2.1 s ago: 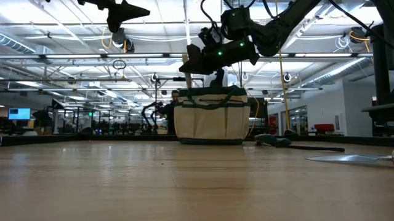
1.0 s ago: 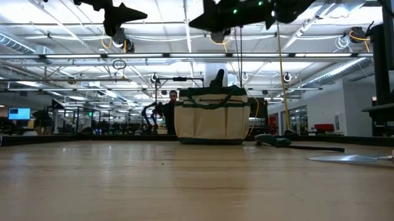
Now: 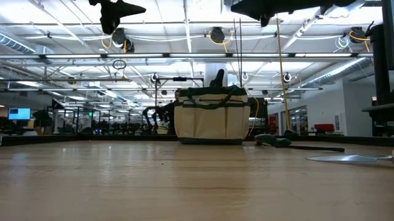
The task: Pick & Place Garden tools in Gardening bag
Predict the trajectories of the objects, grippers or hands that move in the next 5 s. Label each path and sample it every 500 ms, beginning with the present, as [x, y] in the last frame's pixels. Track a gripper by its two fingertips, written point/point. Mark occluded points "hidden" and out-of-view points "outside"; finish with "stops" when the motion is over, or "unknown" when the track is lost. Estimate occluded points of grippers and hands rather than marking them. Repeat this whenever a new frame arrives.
robot's left gripper: [145, 10]/outside [143, 9]/outside [131, 15]/outside [111, 26]/outside [69, 57]/[71, 17] [32, 81]/outside [9, 104]/outside [24, 101]/outside [15, 134]/outside [16, 163]/outside [9, 174]/outside
robot's right gripper: [231, 8]/[231, 8] [250, 6]/[250, 6] [258, 10]/[258, 10] [260, 16]/[260, 16] [260, 14]/[260, 14] [260, 15]/[260, 15] [261, 13]/[261, 13] [262, 21]/[262, 21] [271, 17]/[271, 17] stops

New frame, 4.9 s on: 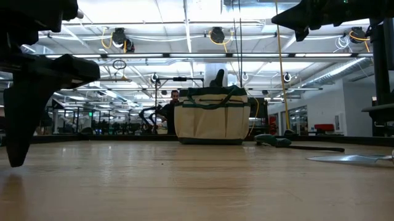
wooden-handled hand rake: hidden hidden [34, 116] [115, 70] [177, 38] [200, 19] [211, 7] [217, 12] [222, 17] [218, 20] [218, 22]
robot's left gripper: [17, 171]/outside outside [67, 137]/[56, 138] [158, 58]/[158, 56] [201, 16]/[204, 11] [211, 8]/[213, 3] outside outside outside stops
robot's right gripper: [272, 19]/[272, 19] [272, 19]/[272, 19] [272, 19]/[272, 19] [273, 15]/[273, 15] [272, 17]/[272, 17] [260, 29]/[260, 29] [245, 13]/[245, 15] [233, 6]/[233, 16] [225, 3]/[226, 16] [221, 5]/[220, 21] [219, 6]/[218, 24]

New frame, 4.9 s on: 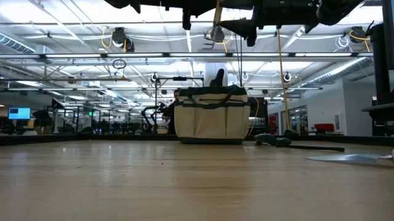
wooden-handled hand rake: [217, 21] [225, 24] [223, 29] [223, 31] [224, 38] [224, 37] [212, 39] [202, 55] [202, 63] [200, 73] [199, 81]
robot's left gripper: outside [232, 1]/outside [231, 6]/[233, 1] [231, 7]/[232, 3] [224, 22]/[230, 5] [206, 35]/[214, 19] [192, 39]/[198, 25] [190, 44]/[195, 30] [163, 38]/[164, 21] [140, 42]/[139, 22] [139, 46]/[139, 26]
robot's right gripper: [219, 6]/[219, 23] [214, 8]/[214, 27] [217, 15]/[217, 28] [217, 20]/[217, 24] [217, 27]/[217, 30] [219, 29]/[220, 32] [210, 22]/[211, 25] [197, 48]/[199, 50] [195, 54]/[197, 56] [193, 63]/[194, 65] [192, 70]/[193, 71]

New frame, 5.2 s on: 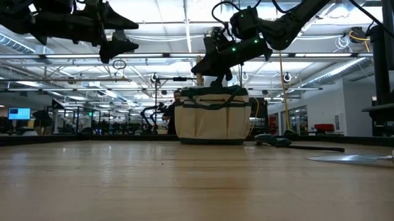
wooden-handled hand rake: [199, 83] [197, 88] [196, 90] [199, 90] [199, 88] [199, 88] [200, 88] [200, 89] [199, 88] [202, 92] [204, 97]
robot's left gripper: [139, 46]/[139, 27] [139, 47]/[139, 27] [139, 51]/[138, 32] [138, 53]/[138, 34] stops
robot's right gripper: [192, 71]/[194, 72] [188, 81]/[190, 82] [189, 82]/[190, 83] [191, 79]/[193, 81] [188, 78]/[193, 83] [190, 63]/[196, 67] [192, 63]/[196, 66] [193, 67]/[194, 68] [192, 62]/[193, 64] [192, 69]/[194, 70] [195, 76]/[197, 77]

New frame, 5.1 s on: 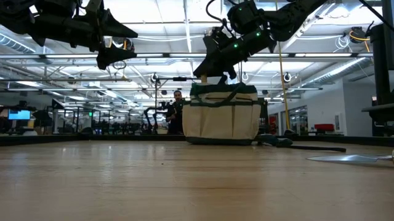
robot's right gripper: [196, 77]/[197, 78] [195, 83]/[196, 84] [193, 80]/[198, 83] [198, 57]/[205, 61] [226, 50]/[230, 54] [254, 67]/[258, 71] [286, 87]/[289, 90] [302, 114]/[298, 113] [307, 119]/[291, 113] [295, 124]/[278, 116] [290, 134]/[272, 126]

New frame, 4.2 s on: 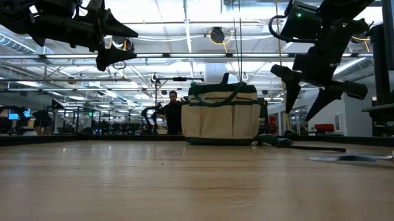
green-handled pruning shears: [291, 144] [291, 144] [291, 144] [292, 144] [293, 144] [295, 144] [299, 144] [296, 129] [289, 104] [270, 62] [247, 20]
robot's right gripper: [306, 120]/[288, 113] [296, 131]/[278, 123] [292, 139]/[273, 131] [292, 142]/[274, 135] [295, 152]/[282, 147] [291, 151]/[284, 148] [301, 155]/[297, 153] [314, 146]/[311, 145] [287, 103]/[285, 104] [258, 31]/[257, 33] outside

